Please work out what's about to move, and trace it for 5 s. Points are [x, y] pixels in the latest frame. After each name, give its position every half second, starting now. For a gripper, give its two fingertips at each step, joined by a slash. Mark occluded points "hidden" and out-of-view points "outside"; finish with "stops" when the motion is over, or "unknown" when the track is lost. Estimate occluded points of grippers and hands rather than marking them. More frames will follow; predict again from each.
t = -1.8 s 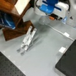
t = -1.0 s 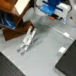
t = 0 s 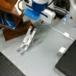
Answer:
gripper: [31, 17]/[42, 23] [27, 12]/[38, 19] [26, 11]/[36, 18] [26, 5]/[36, 12] outside/[33, 5] outside outside outside outside outside outside

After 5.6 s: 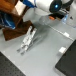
cream-colored book: [23, 4] [26, 5] [28, 8] [30, 13] [31, 21] [30, 25] [30, 28] [29, 30] [28, 31] [28, 32] [29, 31]
gripper: outside outside outside [36, 5]/[37, 5] [37, 14]/[38, 14] [37, 20]/[37, 20] [36, 25]/[37, 25] [35, 26]/[35, 26] [33, 28]/[34, 28] [34, 28]/[34, 28] [36, 28]/[36, 28]

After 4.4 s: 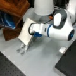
cream-colored book: [27, 32] [29, 31] [29, 32] [29, 32] stops
gripper: [33, 28]/[34, 28] [35, 28]/[36, 28] [37, 27]/[37, 27] [35, 27]/[38, 28] [34, 27]/[40, 28] [39, 25]/[45, 26] [43, 20]/[51, 24] [52, 16]/[61, 22] [57, 16]/[67, 21] [58, 15]/[68, 20] [61, 14]/[71, 19]

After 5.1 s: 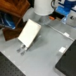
gripper: [62, 13]/[71, 18] [63, 13]/[72, 18] [66, 15]/[72, 18] [68, 17]/[70, 18] [69, 19]/[69, 19] [68, 22]/[68, 22] [67, 25]/[67, 25] [68, 29]/[68, 29] [68, 30]/[68, 30] [67, 31]/[67, 31] [65, 32]/[65, 32]

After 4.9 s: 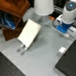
gripper: [65, 32]/[65, 32] [65, 33]/[65, 33] [63, 35]/[63, 35] [63, 33]/[63, 33] [64, 31]/[64, 31] [65, 30]/[65, 30] [66, 27]/[66, 27] [65, 24]/[68, 26] [63, 22]/[71, 26] [63, 22]/[73, 26] [63, 21]/[74, 25]

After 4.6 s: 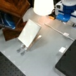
gripper: [63, 22]/[73, 26] [63, 21]/[74, 25] [58, 22]/[70, 25] [53, 27]/[62, 28] [51, 34]/[59, 35] [53, 40]/[60, 41] [54, 43]/[62, 44] [56, 44]/[63, 45] [58, 46]/[65, 46] [59, 48]/[66, 47] [60, 49]/[67, 47]

